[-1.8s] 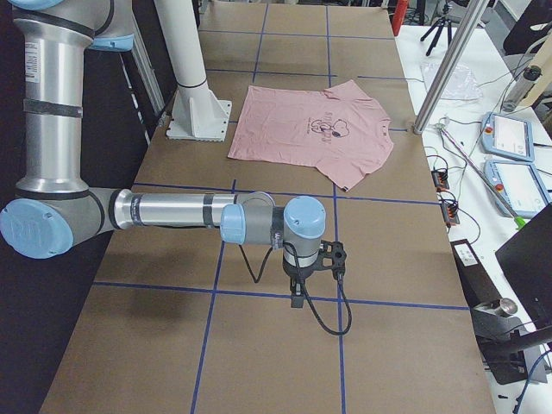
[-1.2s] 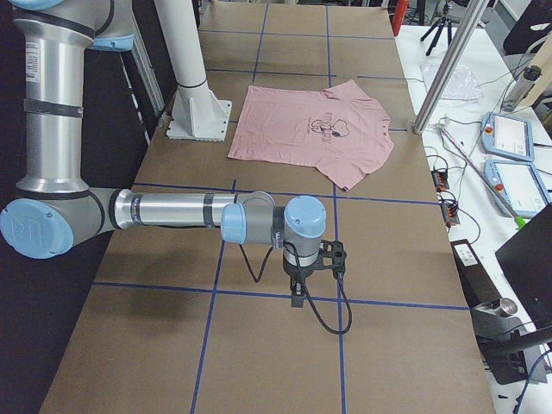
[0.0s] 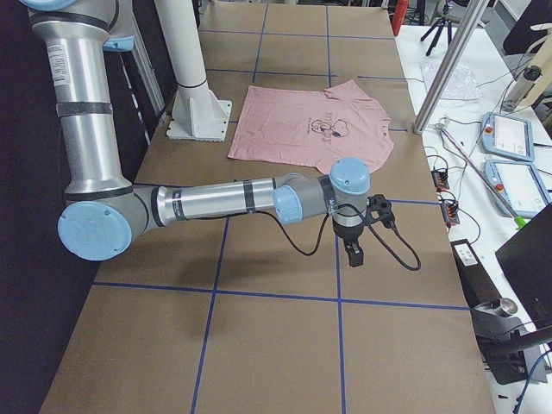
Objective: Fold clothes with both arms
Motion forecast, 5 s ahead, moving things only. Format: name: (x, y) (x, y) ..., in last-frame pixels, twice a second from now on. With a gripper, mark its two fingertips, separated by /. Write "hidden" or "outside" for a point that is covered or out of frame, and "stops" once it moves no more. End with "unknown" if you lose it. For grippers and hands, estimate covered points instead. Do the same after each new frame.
robot's left gripper: outside outside/(345, 5) (353, 8)/(342, 14) stops
robot's right gripper: (342, 236)/(353, 263) (358, 202)/(366, 227) (362, 174)/(363, 194) (357, 174)/(357, 187) (352, 180)/(352, 191) (348, 183)/(348, 192) (346, 184)/(346, 192) (346, 187)/(346, 188) (347, 171)/(347, 172) (349, 146)/(349, 146) (354, 144)/(353, 144)

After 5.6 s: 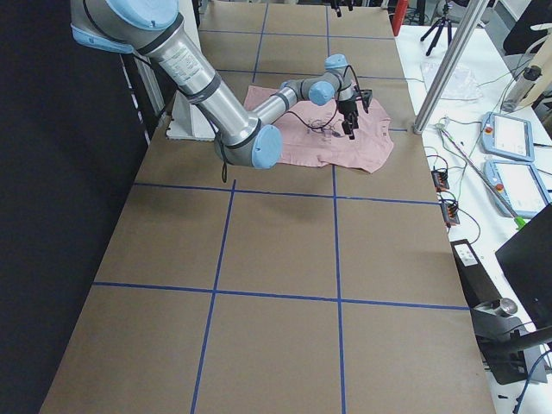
robot's left gripper: (350, 14)/(340, 20) (350, 39)/(342, 45) (354, 59)/(351, 64) (354, 75)/(353, 80) (353, 79)/(352, 84) (352, 81)/(351, 85) (351, 83)/(350, 86) (351, 85)/(351, 85) (351, 80)/(351, 81) (343, 93)/(343, 93) (346, 99)/(346, 103)
robot's right gripper: (356, 130)/(353, 139) (362, 136)/(361, 150) (361, 157)/(365, 176) (360, 161)/(363, 181) stops

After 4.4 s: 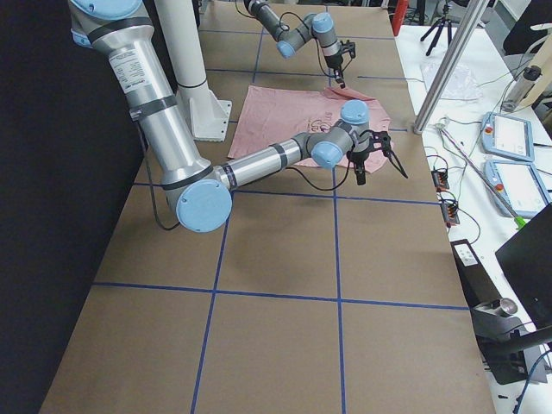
robot's left gripper: (344, 88)/(344, 88) (345, 101)/(345, 102) (340, 88)/(337, 98) (313, 74)/(308, 82) (285, 73)/(280, 80) (262, 81)/(260, 87) (254, 85)/(252, 90) (253, 86)/(252, 91) stops
robot's right gripper: (357, 163)/(361, 183) (357, 163)/(361, 183) (348, 152)/(350, 172) (297, 131)/(293, 149) (256, 128)/(249, 144) (249, 131)/(241, 146) stops

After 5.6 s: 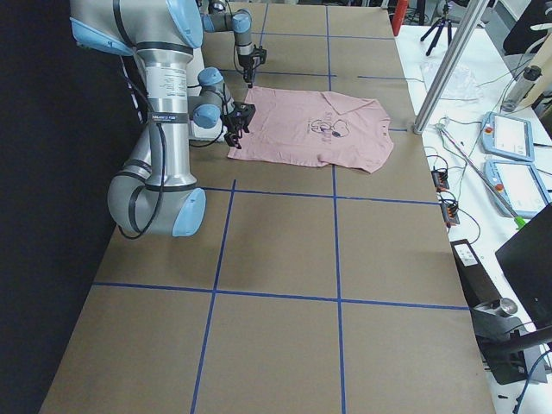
pink printed T-shirt: (312, 129) (312, 129) (312, 129) (312, 129) (312, 129) (312, 129) (307, 127) (299, 123) (292, 119) (301, 123) (311, 127)
robot's left gripper: (251, 90)/(251, 90) (251, 90)/(251, 90) (251, 90)/(251, 90) (251, 90)/(251, 90) (251, 90)/(251, 90) (251, 90)/(251, 90) (250, 90)/(250, 90) (245, 70)/(245, 70) (246, 40)/(246, 40) (267, 46)/(267, 46) (295, 56)/(294, 56)
robot's right gripper: (248, 134)/(240, 149) (241, 140)/(233, 152) (233, 149)/(226, 158) (232, 151)/(226, 159) (233, 153)/(228, 159) (234, 155)/(231, 159) (235, 156)/(235, 157) (232, 138)/(232, 138) (226, 114)/(226, 115) (252, 111)/(252, 111) (292, 121)/(292, 121)

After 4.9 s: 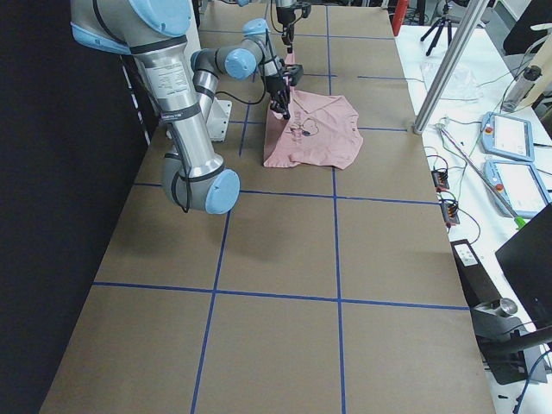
pink printed T-shirt: (310, 127) (316, 128) (318, 128) stops
robot's left gripper: (289, 54)/(288, 54) (320, 64)/(320, 64) (336, 76)/(336, 76) (344, 84)/(344, 84) (343, 78)/(341, 85) (327, 69)/(322, 77) (298, 83)/(296, 88) (290, 90)/(288, 95) stops
robot's right gripper: (286, 119)/(286, 119) (318, 134)/(318, 135) (336, 150)/(336, 150) (345, 163)/(345, 163) (350, 156)/(349, 162) (345, 144)/(343, 160) stops

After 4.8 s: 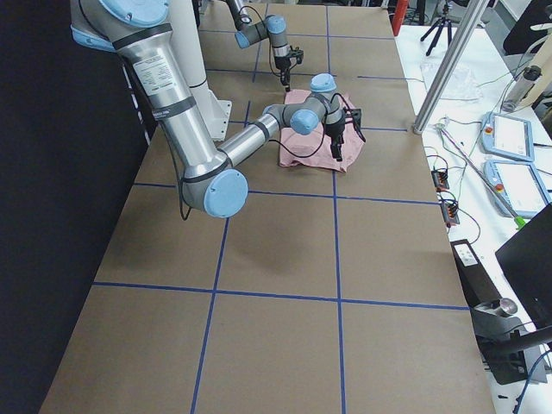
pink printed T-shirt: (320, 130) (325, 125) (330, 120) (335, 115) (344, 110) stops
robot's left gripper: (289, 92)/(288, 94) (289, 92)/(289, 92) (309, 80)/(309, 80) (346, 75)/(346, 75) (374, 74)/(374, 75) (374, 66)/(371, 74) (372, 61)/(367, 73) stops
robot's right gripper: (341, 145)/(340, 161) (342, 145)/(340, 161) (341, 145)/(340, 161) (341, 145)/(340, 162) (341, 144)/(340, 161) (340, 134)/(336, 149) (336, 126)/(330, 138) (326, 127)/(321, 137) (324, 128)/(320, 136) stops

